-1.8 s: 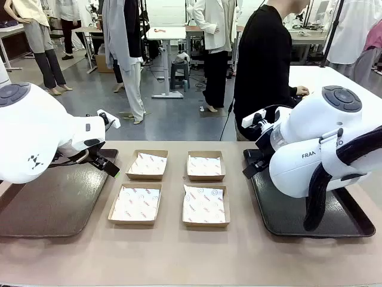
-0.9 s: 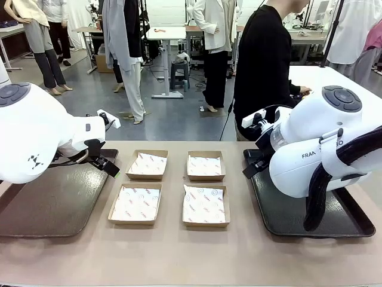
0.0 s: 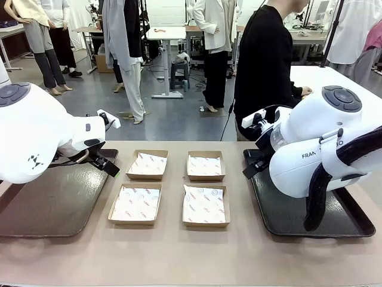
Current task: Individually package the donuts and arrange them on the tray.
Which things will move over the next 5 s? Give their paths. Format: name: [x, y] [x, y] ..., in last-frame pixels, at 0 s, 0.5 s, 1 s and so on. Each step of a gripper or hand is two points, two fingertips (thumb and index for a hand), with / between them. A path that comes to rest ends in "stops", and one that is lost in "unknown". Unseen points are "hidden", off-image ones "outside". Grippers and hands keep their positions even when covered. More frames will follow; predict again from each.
red glazed donut: hidden hidden hidden hidden [338, 108] [334, 106] [326, 101] [313, 102] [279, 104] [238, 104] [190, 100]
purple sprinkled donut: hidden hidden hidden hidden [318, 107] [314, 106] [303, 100] [290, 98] [261, 98] [228, 96] [192, 91]
yellow glazed donut: hidden hidden [310, 100] [310, 100] [310, 100] [306, 98] [300, 93] [295, 92] [274, 94] [248, 96] [214, 94]
chocolate donut: hidden hidden hidden hidden [329, 100] [326, 98] [322, 94] [317, 95] [292, 99] [259, 103] [214, 102]
small black serving tray: hidden hidden [325, 108] [325, 108] [325, 108] [322, 106] [315, 101] [305, 101] [277, 103] [243, 104] [202, 101]
hand on the left: outside outside outside outside outside [334, 114]/[332, 119] [320, 109]/[318, 114] [298, 108]/[293, 113] [258, 106]/[253, 110] [215, 102]/[209, 105] [172, 95]/[167, 97]
hand on the right: [307, 94]/[312, 92] outside [307, 93]/[312, 92] [307, 93]/[312, 92] [304, 93]/[309, 91] [303, 92]/[309, 91] [302, 87]/[307, 87] [305, 88]/[309, 87] [290, 93]/[294, 92] [267, 98]/[272, 98] [233, 100]/[238, 101]
robot's left gripper: [117, 175]/[97, 163] [111, 172]/[92, 157] [85, 167]/[65, 149] [78, 167]/[58, 149] [84, 161]/[67, 157] [70, 130]/[67, 153] [19, 130]/[20, 157] [0, 139]/outside [3, 138]/[3, 165] stops
robot's right gripper: [266, 162]/[246, 175] [278, 158]/[258, 173] [314, 161]/[293, 179] [321, 162]/[299, 180] [318, 166]/[300, 170] [338, 157]/[340, 135] [367, 180]/[374, 157] outside outside stops

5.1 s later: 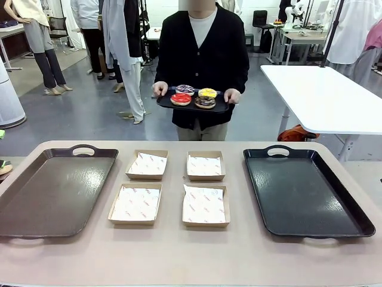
red glazed donut: [181, 99] [173, 105] [165, 111] [159, 116] [157, 118] [158, 117] [161, 116] [166, 113] [173, 110] stops
purple sprinkled donut: [185, 90] [179, 95] [172, 100] [164, 104] [160, 105] [160, 105] [163, 104] [168, 102] [175, 99] stops
yellow glazed donut: [208, 94] [203, 99] [199, 104] [193, 107] [189, 107] [189, 107] [192, 106] [196, 104] [202, 101] stops
chocolate donut: [205, 102] [200, 108] [195, 115] [192, 118] [189, 119] [190, 118] [192, 117] [197, 115] [203, 111] stops
small black serving tray: [193, 100] [187, 106] [180, 112] [175, 116] [172, 117] [173, 116] [176, 115] [181, 113] [187, 110] stops
hand on the left: [164, 94]/[158, 95] [154, 99]/[149, 101] [145, 105]/[139, 107] [135, 111]/[129, 112] [131, 113]/[125, 114] [132, 113]/[126, 114] [135, 111]/[129, 113] [141, 109]/[136, 111] [149, 106]/[143, 108] stops
hand on the right: [226, 100]/[232, 102] [224, 106]/[230, 108] [222, 111]/[228, 114] [217, 114]/[223, 116] [214, 114]/[220, 116] [214, 113]/[220, 115] [216, 111]/[222, 113] [221, 109]/[227, 112] [228, 106]/[232, 109] [228, 106]/[232, 109] [225, 105]/[229, 108]
robot's left gripper: [3, 138]/[3, 166] [3, 138]/[3, 166] [3, 138]/[3, 166] [3, 138]/[3, 166] [3, 138]/[3, 166] [3, 138]/[3, 166] [3, 138]/[3, 166] [3, 138]/[3, 166] [29, 121]/[17, 144] [94, 137]/[66, 147] [124, 164]/[95, 166]

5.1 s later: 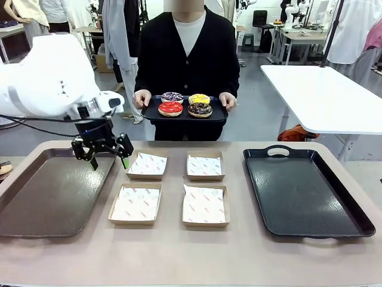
paper-lined cardboard box: [136, 204] [136, 204] [136, 204] [136, 204] [136, 204] [136, 204] [136, 204] [136, 204] [138, 204] [139, 197] [139, 188]
robot's left gripper: [127, 168]/[98, 170] [130, 182]/[103, 184] [134, 189]/[107, 189] [138, 195]/[110, 196] [136, 197]/[108, 198] [136, 198]/[108, 199] [136, 198]/[108, 199] [132, 201]/[112, 202] [126, 203]/[119, 203] [122, 204]/[122, 204] [122, 194]/[121, 194]

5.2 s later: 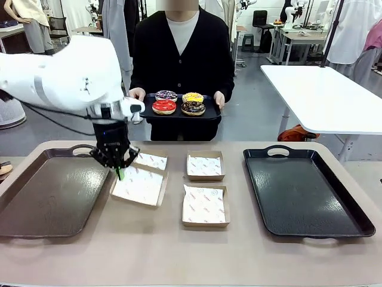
red glazed donut: [164, 107] [166, 107] [169, 108] [171, 108] [172, 109] [165, 114] [153, 120] [145, 128] [146, 133] stops
purple sprinkled donut: [166, 97] [168, 97] [170, 96] [172, 97] [174, 98] [175, 99] [176, 100] [177, 101] [175, 101] [171, 101] [167, 100]
yellow glazed donut: [193, 99] [195, 98] [197, 98] [199, 98] [200, 99] [201, 100] [203, 100] [203, 101] [202, 102] [198, 102] [194, 102]
chocolate donut: [193, 108] [195, 108] [197, 108] [199, 108] [201, 109] [203, 110] [205, 111] [206, 112] [206, 112] [201, 111] [196, 111]
small black serving tray: [179, 106] [181, 107] [183, 107] [184, 107] [186, 108] [187, 110] [189, 110] [191, 110] [191, 111] [186, 110] [181, 110]
paper-lined cardboard box: [139, 185] [140, 163] [142, 140] [141, 131] stops
hand on the left: [140, 100]/[134, 102] [144, 97]/[138, 100] [148, 93]/[141, 98] [168, 93]/[164, 99] [183, 102]/[180, 110] [179, 112]/[175, 119] [170, 120]/[162, 124] [163, 129]/[153, 134] [162, 102]/[155, 106] [152, 102]/[146, 106] [143, 103]/[137, 106]
hand on the right: [218, 104]/[221, 107] [220, 104]/[223, 107] [222, 104]/[225, 107] [223, 104]/[227, 107] [225, 105]/[228, 108] [226, 106]/[230, 108] [228, 106]/[231, 108] [228, 106]/[232, 108] [228, 106]/[232, 109] [224, 107]/[227, 109] [219, 107]/[223, 110]
robot's left gripper: [121, 179]/[121, 179] [116, 143]/[115, 143] [122, 130]/[121, 130] [124, 125]/[123, 125] stops

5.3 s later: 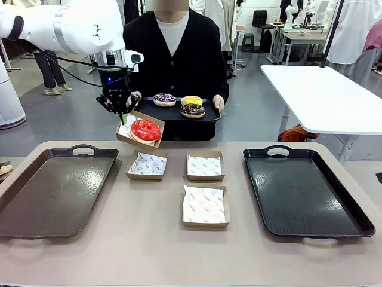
red glazed donut: [146, 132] [118, 124] [84, 152] [67, 169] [63, 176] [63, 175] [63, 179] [65, 186] [66, 192] stops
purple sprinkled donut: [165, 100] [168, 99] [173, 98] [177, 97] stops
yellow glazed donut: [192, 102] [195, 101] [200, 100] [204, 100] stops
chocolate donut: [193, 111] [196, 109] [201, 109] [204, 109] stops
small black serving tray: [178, 109] [181, 108] [185, 108] [189, 108] stops
paper-lined cardboard box: [140, 130] [111, 123] [75, 151] [58, 167] [54, 173] [54, 172] [54, 175] [56, 184] [57, 191] stops
hand on the left: [137, 103]/[131, 106] [139, 103]/[135, 108] [144, 102]/[140, 106] [149, 102]/[145, 106] stops
hand on the right: [217, 108]/[221, 110] [220, 107]/[224, 109] [225, 106]/[229, 109] [229, 106]/[232, 109] [230, 107]/[234, 110] [231, 107]/[234, 110] [230, 106]/[234, 109] outside outside [229, 107]/[233, 109] [229, 107]/[233, 109]
robot's left gripper: [123, 122]/[123, 122] [94, 117]/[94, 117] [56, 145]/[56, 145] [39, 162]/[38, 162] [35, 168]/[35, 168] [35, 166]/[34, 166] [35, 169]/[34, 169] [41, 181]/[40, 181] [42, 185]/[41, 185] stops
robot's right gripper: [378, 178]/outside [353, 147]/[342, 126] [304, 154]/[279, 143] [276, 160]/[248, 154] [266, 164]/[239, 158] [267, 162]/[240, 156] [267, 169]/[238, 166] [252, 182]/[223, 181] [246, 192]/[217, 188] stops

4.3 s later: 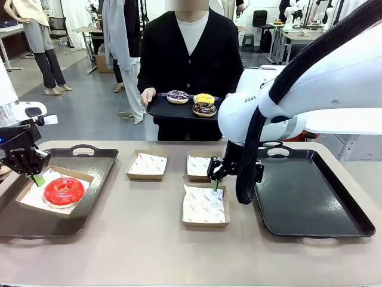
red glazed donut: [64, 193] [64, 192] [63, 197] [63, 199] [65, 202] [67, 204] stops
paper-lined cardboard box: [55, 191] [55, 191] [54, 196] [55, 198] [57, 200] [58, 203] [59, 204] stops
robot's left gripper: [40, 185]/[39, 185] [40, 185]/[40, 185] [36, 189]/[36, 189] [37, 193]/[37, 193] [38, 196]/[38, 196] [41, 198]/[40, 198] [42, 199]/[42, 199] [42, 198]/[42, 198] [54, 195]/[31, 195] [56, 194]/[27, 194] [56, 193]/[26, 193]
robot's right gripper: [244, 193]/[215, 190] [245, 193]/[216, 189] [242, 197]/[213, 193] [242, 203]/[213, 200] [240, 206]/[212, 202] [241, 207]/[213, 202] [242, 206]/[213, 202] [238, 206]/[216, 202] [230, 205]/[223, 204] [228, 205]/[226, 205] [227, 205]/[226, 205]

